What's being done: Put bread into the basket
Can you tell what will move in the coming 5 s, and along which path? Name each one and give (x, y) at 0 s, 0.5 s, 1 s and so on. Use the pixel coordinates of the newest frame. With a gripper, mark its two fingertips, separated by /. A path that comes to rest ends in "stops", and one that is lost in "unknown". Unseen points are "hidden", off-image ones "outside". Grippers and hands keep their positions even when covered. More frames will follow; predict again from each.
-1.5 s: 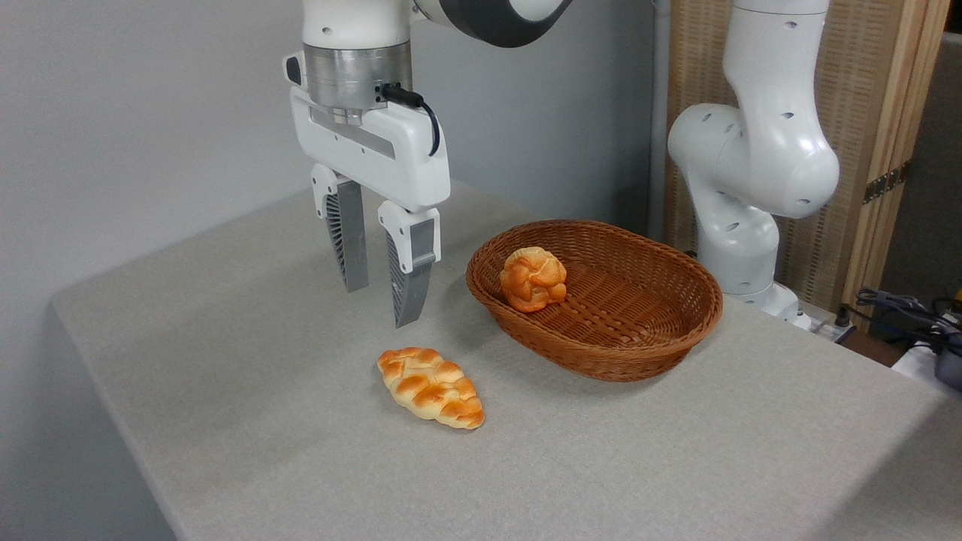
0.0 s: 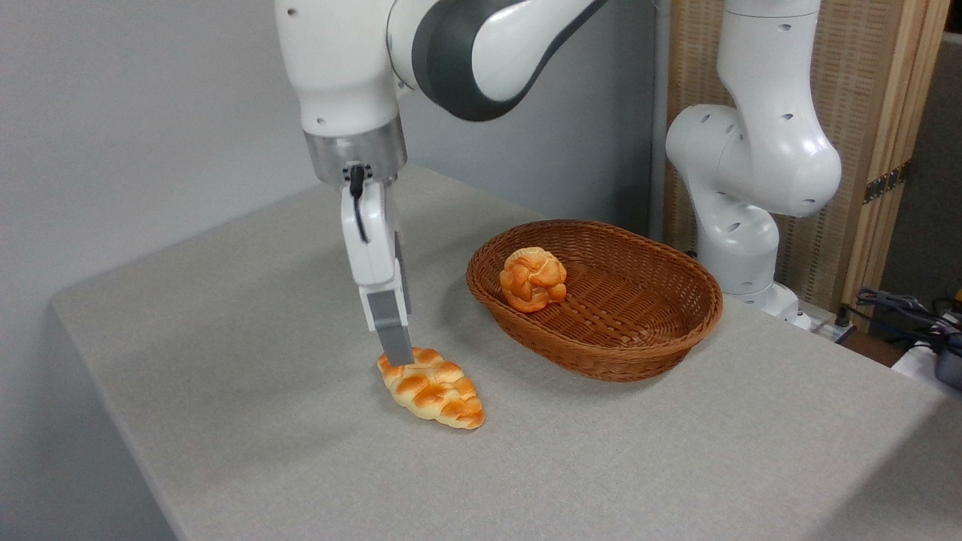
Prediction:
long braided bread: (431, 388) (431, 388) (431, 388) (431, 388) (431, 388) (433, 387) (447, 371) (477, 333) (508, 295) (538, 266) (567, 251)
robot gripper: (401, 364)/(400, 317) (407, 387)/(426, 338) (412, 410)/(452, 359) (410, 413)/(455, 364) (410, 413)/(454, 362) (416, 410)/(456, 363) (432, 393)/(469, 348) (464, 351)/(494, 310) (496, 308)/(519, 272) (527, 280)/(544, 243) (555, 274)/(571, 228)

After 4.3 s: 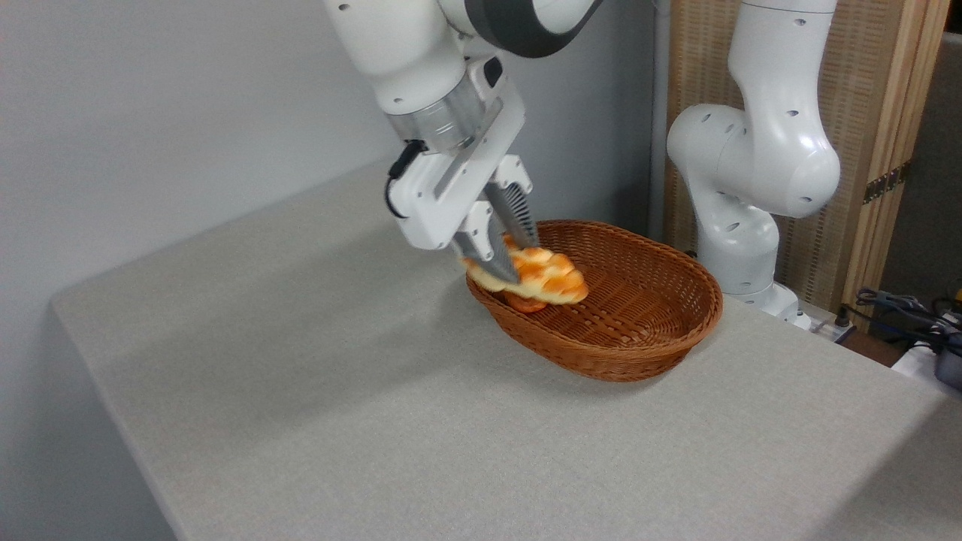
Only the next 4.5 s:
long braided bread: (526, 272) (555, 257) (567, 251) (553, 281) (543, 300) stops
robot gripper: (516, 283)/(534, 249) (544, 276)/(560, 234) (556, 274)/(572, 228) (553, 280)/(575, 223) (510, 290)/(537, 232) (448, 303)/(469, 252) (426, 319)/(406, 267) (429, 319)/(392, 274) (432, 321)/(383, 282) (434, 326)/(382, 292)

